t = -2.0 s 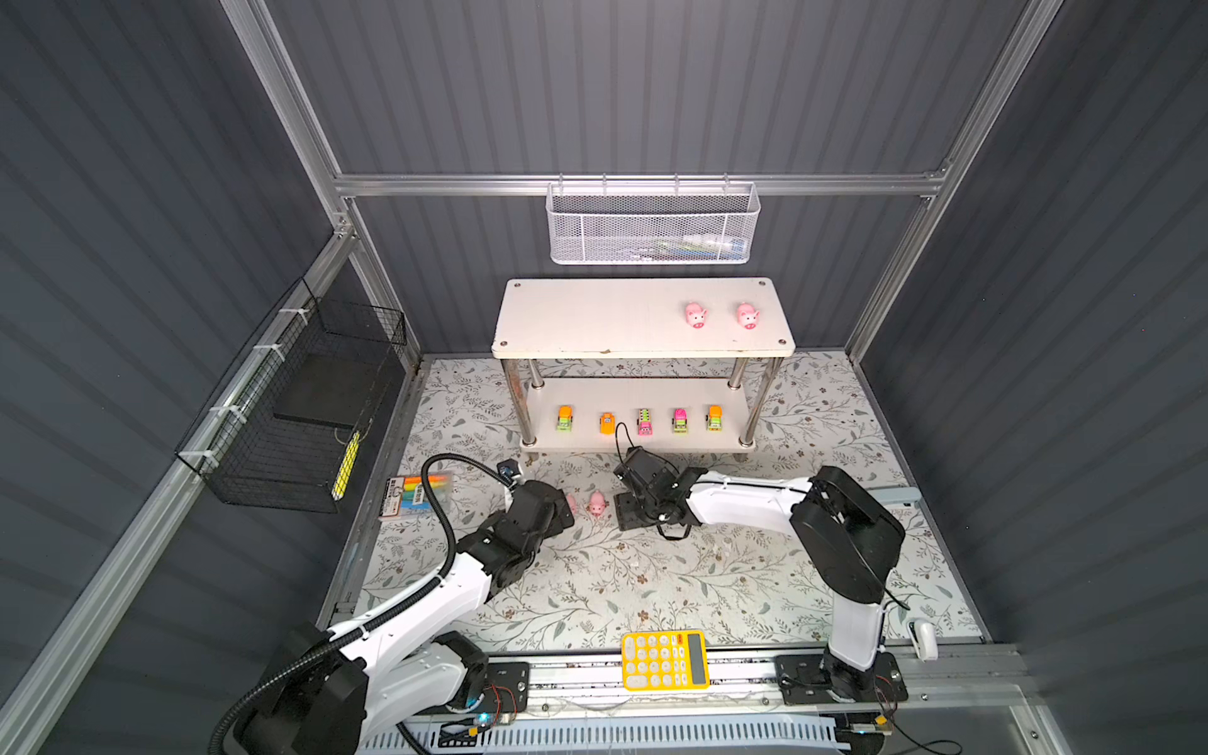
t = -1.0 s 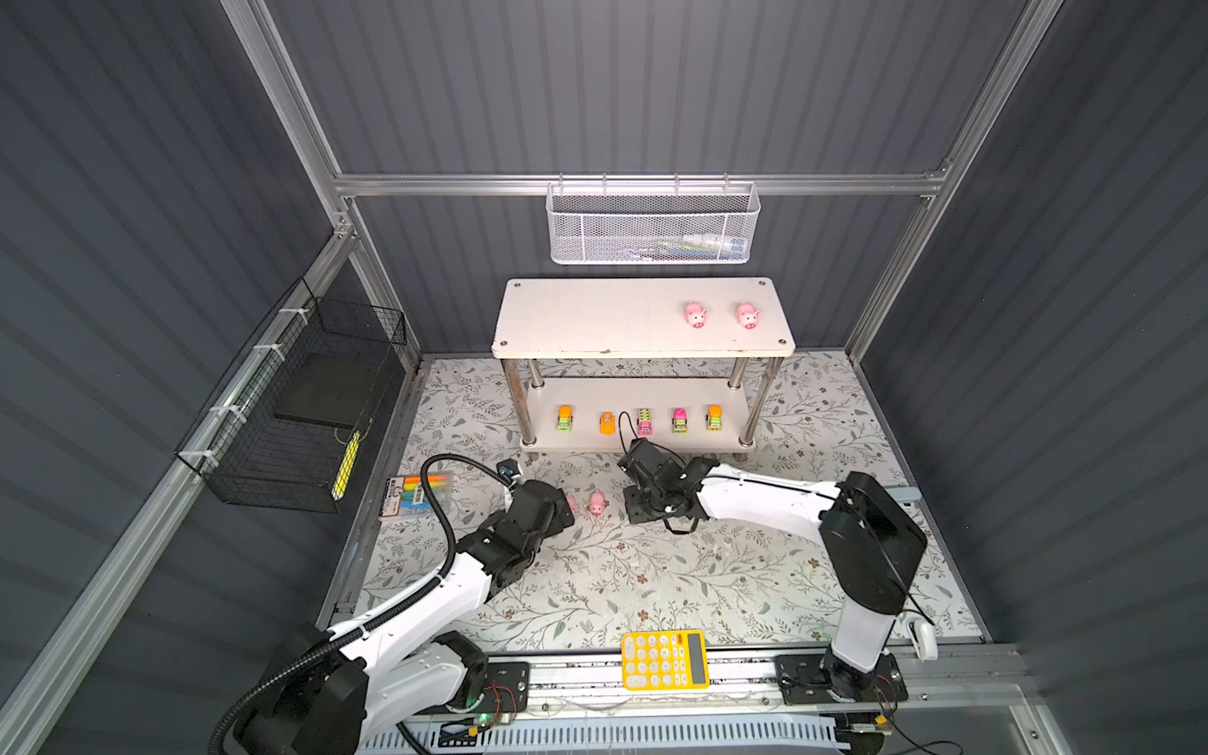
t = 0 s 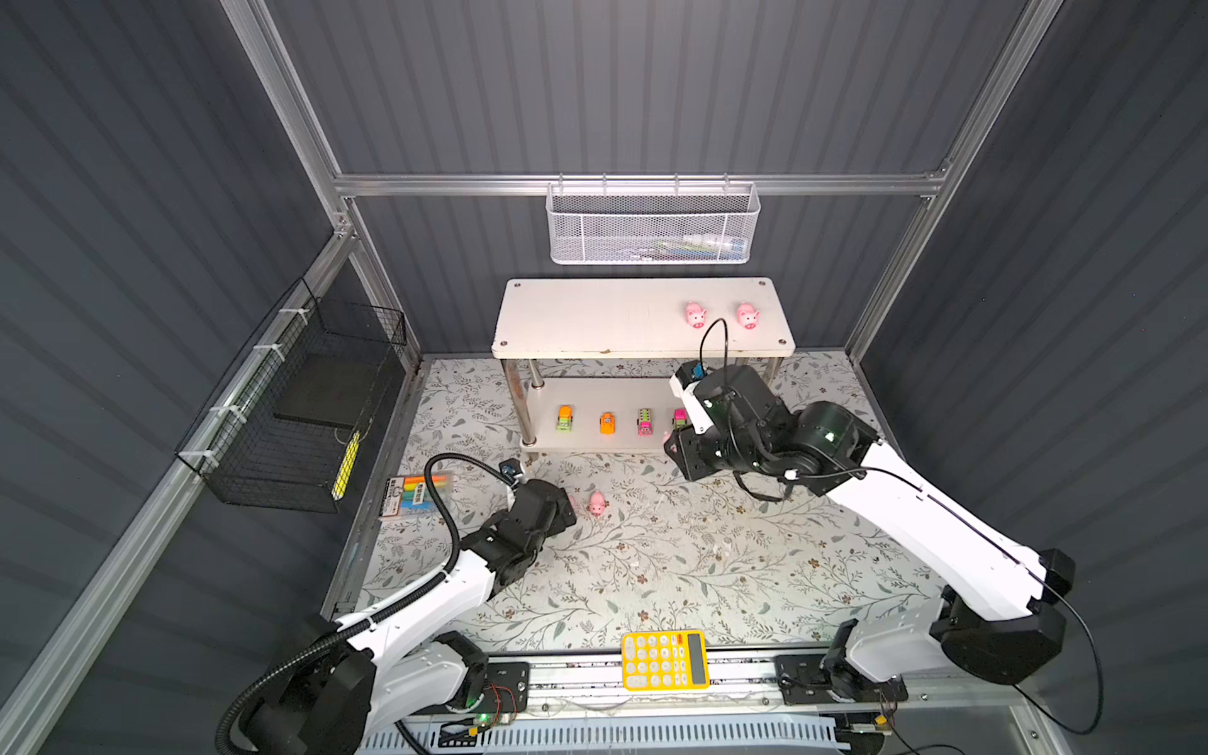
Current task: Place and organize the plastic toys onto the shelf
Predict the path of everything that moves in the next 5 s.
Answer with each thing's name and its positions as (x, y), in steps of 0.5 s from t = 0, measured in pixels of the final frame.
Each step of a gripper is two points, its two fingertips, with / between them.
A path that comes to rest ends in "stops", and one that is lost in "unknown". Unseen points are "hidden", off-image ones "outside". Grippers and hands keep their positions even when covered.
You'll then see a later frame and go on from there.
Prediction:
robot's right gripper: (666, 449)/(682, 443) (671, 366)/(689, 361) (652, 322)/(668, 319) (645, 314)/(662, 312) (644, 316)/(660, 314) (643, 315)/(660, 313) (638, 315)/(663, 313) (638, 323)/(666, 321) (637, 321)/(665, 320) stops

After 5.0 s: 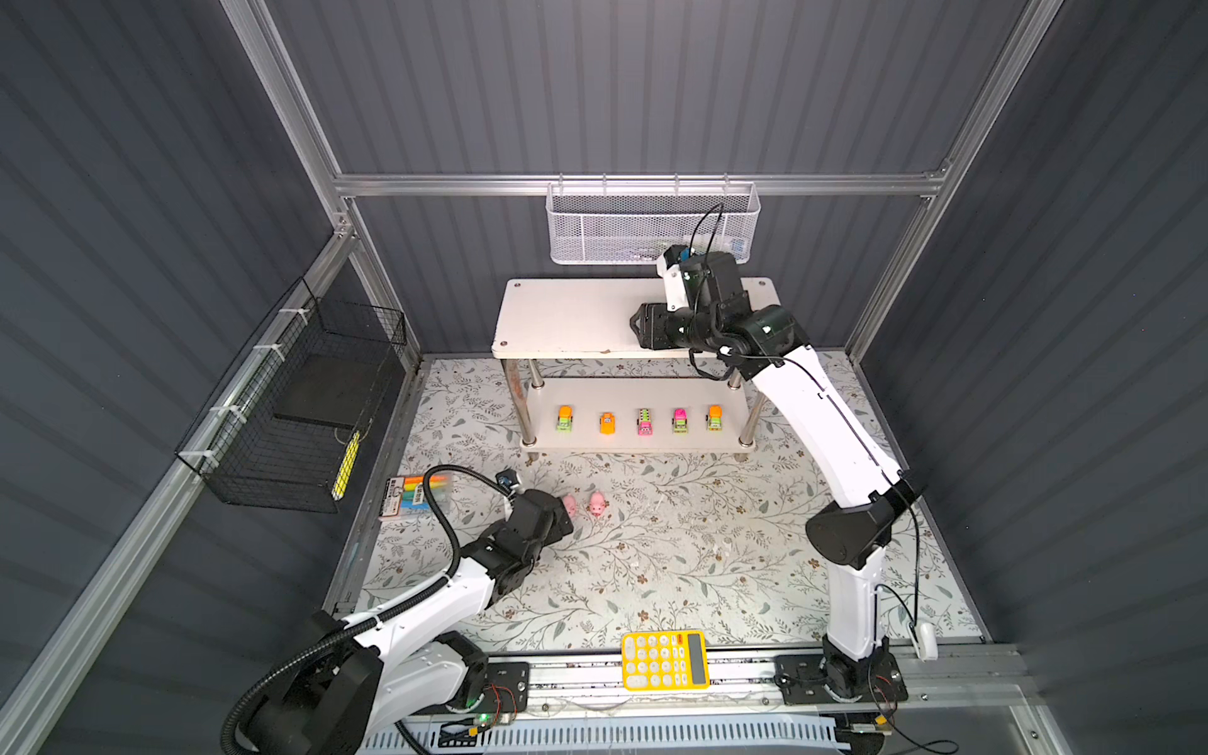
robot's left gripper: (518, 521)/(559, 505) (518, 521)/(559, 504) (516, 523)/(558, 507) (524, 521)/(562, 508) (538, 510)/(573, 503) (548, 509)/(579, 505) (556, 509)/(574, 507) (561, 506)/(573, 504) (564, 471)/(577, 469) (566, 390)/(581, 387) (591, 339)/(608, 337)
robot's right gripper: (628, 323)/(656, 322) (642, 323)/(671, 322) (691, 368)/(717, 357) (687, 506)/(707, 490) (677, 534)/(697, 527) (675, 530)/(694, 524) (673, 532)/(693, 527) (672, 533)/(692, 529) stops

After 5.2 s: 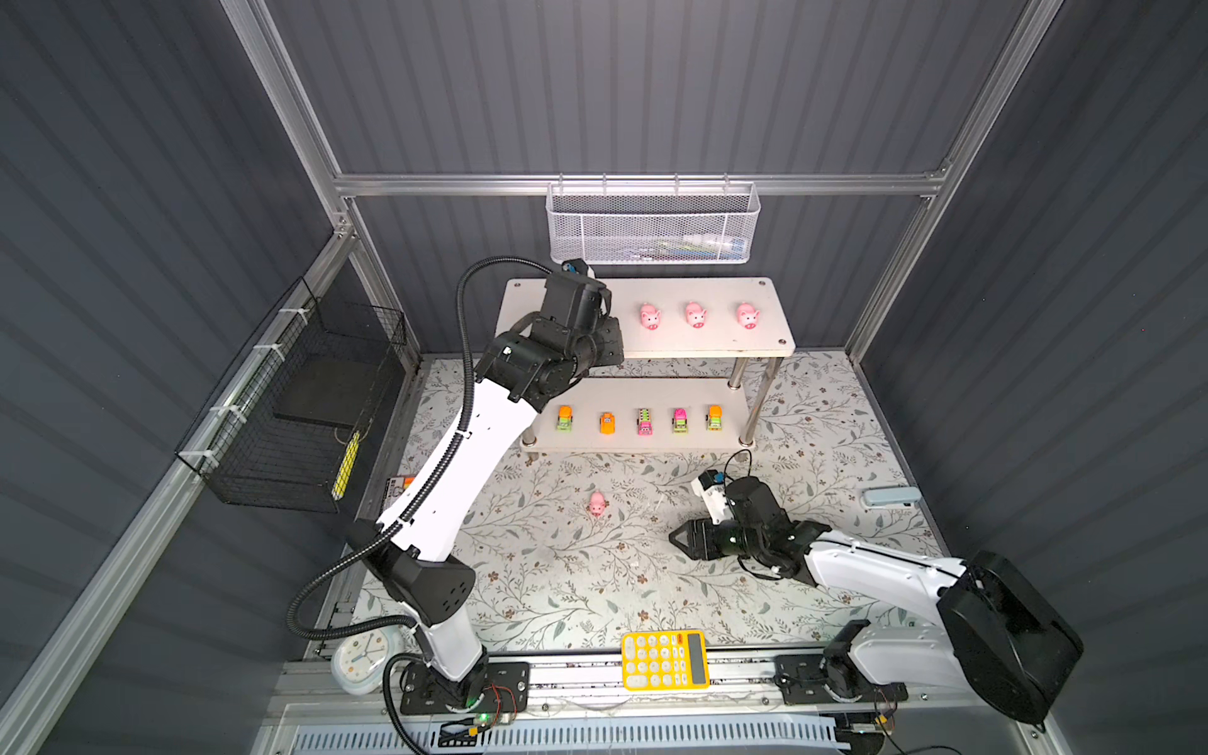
robot's left gripper: (598, 335)/(615, 334) (596, 318)/(613, 317) (586, 314)/(603, 311) (588, 311)/(605, 308) (592, 310)/(609, 308) (590, 311)/(611, 308) (589, 312)/(613, 308) (573, 296)/(605, 288) (515, 331)/(551, 324) (505, 472)/(539, 463) (559, 509)/(593, 506)

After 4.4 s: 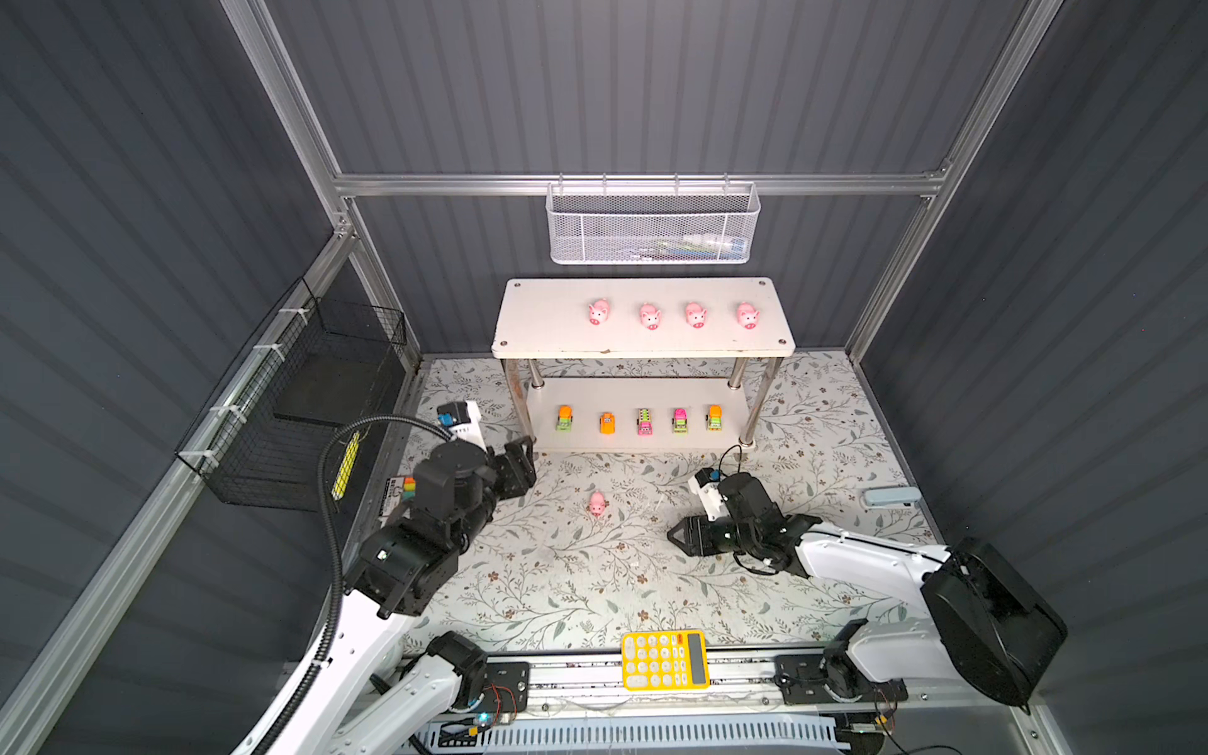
robot's left gripper: (498, 449)/(533, 441) (551, 507)/(585, 503) (574, 511)/(607, 510) (584, 503)/(617, 502) (586, 504)/(615, 503) (592, 502)/(610, 502) (594, 502)/(606, 501) (586, 491)/(598, 491) (575, 451)/(589, 450) (556, 399)/(573, 399) (555, 348)/(571, 348)

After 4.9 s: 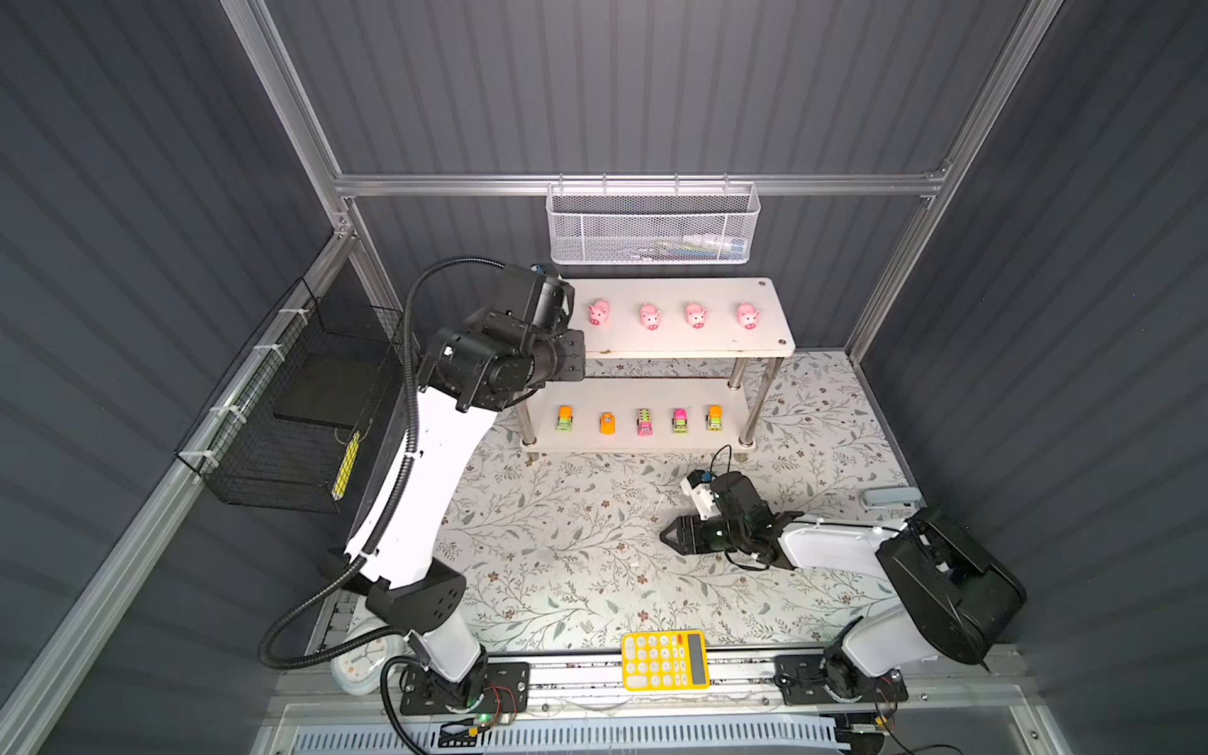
robot's left gripper: (557, 351)/(573, 351) (531, 329)/(546, 328) (539, 323)/(553, 321) (540, 312)/(555, 310) (539, 308)/(560, 306) (532, 303)/(562, 299) (502, 283)/(536, 279) (449, 399)/(489, 392) (450, 491)/(490, 478) (449, 477)/(493, 467) (457, 472)/(500, 464)
robot's right gripper: (661, 539)/(680, 537) (660, 539)/(680, 537) (660, 539)/(680, 537) (661, 538)/(680, 536) (661, 538)/(680, 536) (661, 538)/(680, 536) (670, 527)/(690, 525) (744, 495)/(769, 498) (794, 478)/(824, 489) (806, 462)/(838, 475) (807, 446)/(846, 458)

